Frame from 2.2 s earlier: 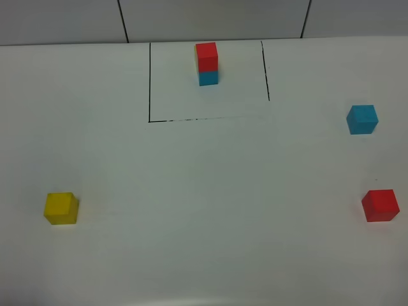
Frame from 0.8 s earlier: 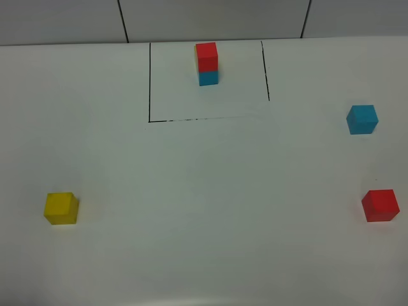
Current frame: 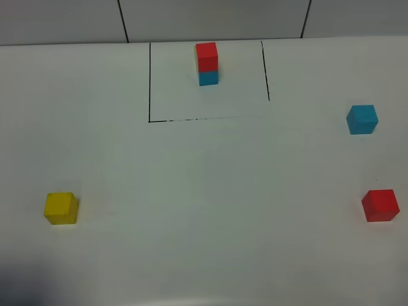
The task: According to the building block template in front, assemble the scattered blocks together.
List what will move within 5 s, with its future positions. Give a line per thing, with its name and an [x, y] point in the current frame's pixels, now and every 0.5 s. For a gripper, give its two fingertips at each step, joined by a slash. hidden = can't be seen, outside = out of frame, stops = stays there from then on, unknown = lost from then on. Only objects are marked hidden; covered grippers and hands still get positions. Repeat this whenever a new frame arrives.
yellow cube: [61, 208] [61, 208] [61, 208] [61, 208] [61, 208] [62, 208] [82, 185] [113, 163] [161, 147] [190, 143] [197, 139]
left gripper: outside [4, 203]/[8, 187] [42, 202]/[46, 187] [58, 206]/[61, 190] [70, 211]/[72, 192] [82, 215]/[83, 194] [91, 193]/[96, 174] [113, 171]/[120, 154] [159, 157]/[163, 139] [187, 157]/[187, 136] [194, 154]/[194, 132]

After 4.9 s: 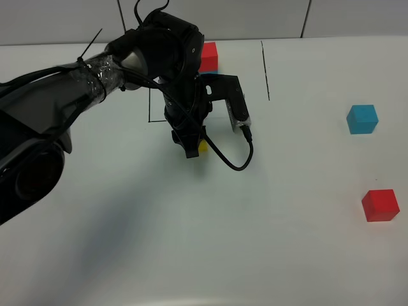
yellow cube: [196, 138] [205, 144] [203, 143] [200, 142] stops
left gripper: [193, 154]/[193, 131] [201, 159]/[201, 136] [199, 159]/[199, 136] [194, 160]/[199, 130] [203, 139]/[200, 119] [198, 99]/[190, 88] outside outside outside outside outside

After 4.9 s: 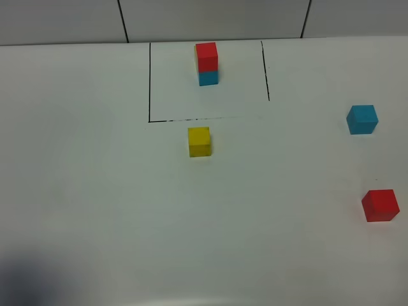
right gripper: outside outside outside outside outside outside outside outside [405, 184]/[401, 168] [400, 180]/[395, 164] [389, 172]/[382, 157]

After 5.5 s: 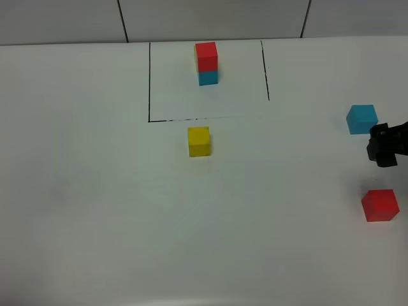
blue cube: [362, 119] [362, 119] [362, 119] [362, 119] [362, 119] [362, 119] [362, 119] [362, 119] [368, 119] [343, 93] [304, 131]
right gripper: [378, 164]/[370, 149] [373, 161]/[364, 147] [369, 155]/[361, 142] [357, 133]/[351, 118] [343, 120]/[339, 105] [340, 120]/[337, 104] [337, 121]/[335, 104] [345, 126]/[343, 109] [357, 127]/[356, 110] [334, 105]/[332, 88] [306, 148]/[302, 126]

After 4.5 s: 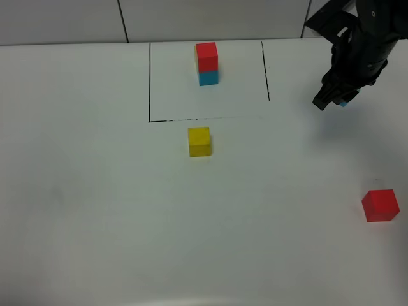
blue cube: [344, 92] [306, 129] [272, 142] [256, 133] [241, 131] [240, 134] [239, 133] [235, 135] [231, 138] [227, 140] [222, 141]
right gripper: [335, 103]/[333, 86] [307, 146]/[303, 125] [278, 156]/[274, 134] [263, 147]/[259, 126] [247, 144]/[245, 123] [245, 147]/[243, 126] [242, 146]/[242, 124] [238, 149]/[238, 127] [234, 151]/[234, 130] [229, 154]/[229, 132] [224, 154]/[225, 133]

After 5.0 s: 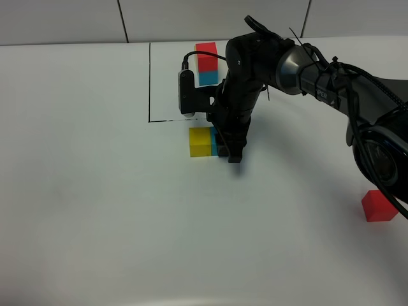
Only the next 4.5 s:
red cube: [381, 205] [381, 205] [381, 205] [381, 205] [381, 205] [381, 205] [380, 205] [373, 202] [326, 169] [269, 141]
right gripper: [224, 154]/[224, 133] [223, 155]/[224, 131] [231, 158]/[231, 134] [259, 164]/[254, 145] [286, 170]/[276, 157] [341, 198]/[332, 183] [361, 211]/[357, 193] [362, 216]/[357, 196] [329, 184]/[326, 163] [279, 155]/[278, 133]

